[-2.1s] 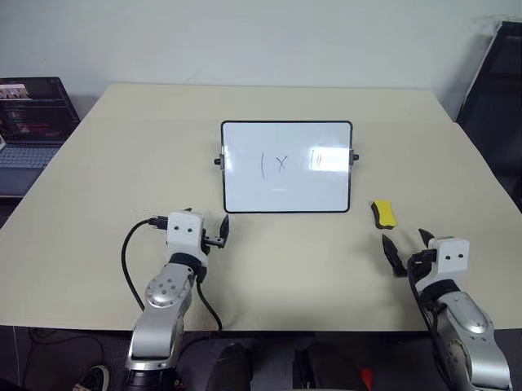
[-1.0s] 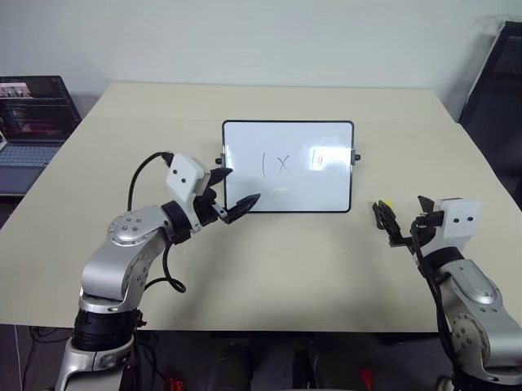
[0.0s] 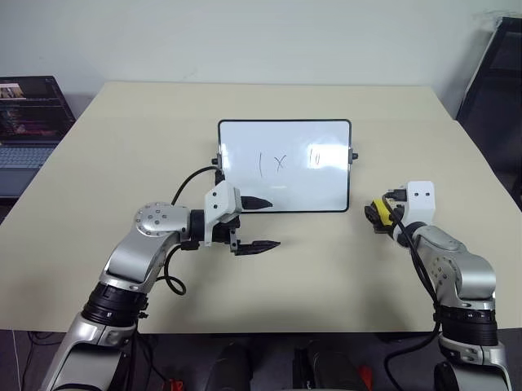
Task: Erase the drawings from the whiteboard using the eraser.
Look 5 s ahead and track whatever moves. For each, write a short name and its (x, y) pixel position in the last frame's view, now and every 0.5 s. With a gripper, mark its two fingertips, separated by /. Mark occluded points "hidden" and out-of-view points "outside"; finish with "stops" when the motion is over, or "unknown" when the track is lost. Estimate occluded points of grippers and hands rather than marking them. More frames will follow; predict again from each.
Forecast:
yellow and black eraser: (383, 214) (383, 214) (375, 208) (362, 197) (333, 152) (319, 147) (311, 152) (315, 154) (316, 170) (310, 170) (312, 158)
left gripper: (273, 204)/(281, 243) (275, 206)/(284, 245) (266, 199)/(280, 232) (248, 187)/(271, 214) (258, 173)/(283, 199) (264, 171)/(288, 197) (263, 172)/(288, 198) (266, 175)/(289, 201) (266, 176)/(289, 204) (263, 181)/(287, 209) (264, 182)/(288, 209)
right gripper: (365, 206)/(397, 204) (370, 203)/(393, 202) (364, 200)/(383, 197) (349, 193)/(369, 189) (320, 149)/(340, 143) (309, 147)/(327, 140) (302, 154)/(320, 145) (305, 156)/(323, 148) (306, 172)/(323, 163) (301, 173)/(317, 164) (303, 161)/(319, 152)

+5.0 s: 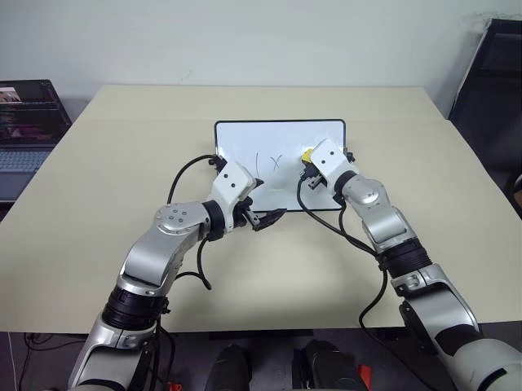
yellow and black eraser: (312, 158) (308, 175) (315, 168) (310, 188) (294, 167) (281, 155) (287, 152) (282, 167) (290, 157) (289, 170) (290, 175)
left gripper: (264, 182)/(288, 209) (255, 181)/(280, 206) (216, 179)/(247, 195) (210, 180)/(242, 194) (213, 178)/(244, 192) (218, 176)/(249, 192) (220, 178)/(251, 194) (225, 179)/(255, 195) (226, 180)/(256, 195) (225, 180)/(256, 196) (204, 180)/(237, 193)
right gripper: (303, 161)/(319, 152) (298, 178)/(314, 168) (299, 167)/(318, 158) (294, 186)/(311, 177) (280, 167)/(296, 157) (271, 158)/(286, 147) (277, 156)/(291, 144) (274, 173)/(286, 159) (281, 162)/(293, 149) (278, 176)/(289, 161) (274, 178)/(287, 164)

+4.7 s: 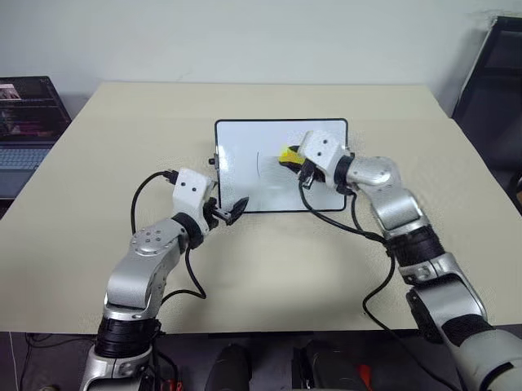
yellow and black eraser: (293, 159) (289, 186) (280, 173) (264, 157) (266, 167) (268, 168) (269, 166) (301, 172) (359, 198) (393, 215) (392, 217)
left gripper: (218, 182)/(249, 196) (195, 180)/(229, 190) (197, 175)/(232, 186) (206, 174)/(240, 188) (210, 177)/(242, 191) (213, 178)/(245, 193) (217, 176)/(249, 191) (243, 178)/(270, 199) (293, 195)/(309, 225) (319, 207)/(329, 243) (291, 211)/(307, 240)
right gripper: (278, 162)/(290, 147) (271, 188)/(285, 175) (264, 174)/(277, 160) (254, 162)/(265, 147) (258, 174)/(264, 159) (261, 176)/(264, 160) (259, 171)/(267, 156) (287, 173)/(300, 162) (345, 195)/(362, 189) (376, 207)/(402, 203) (366, 215)/(401, 210)

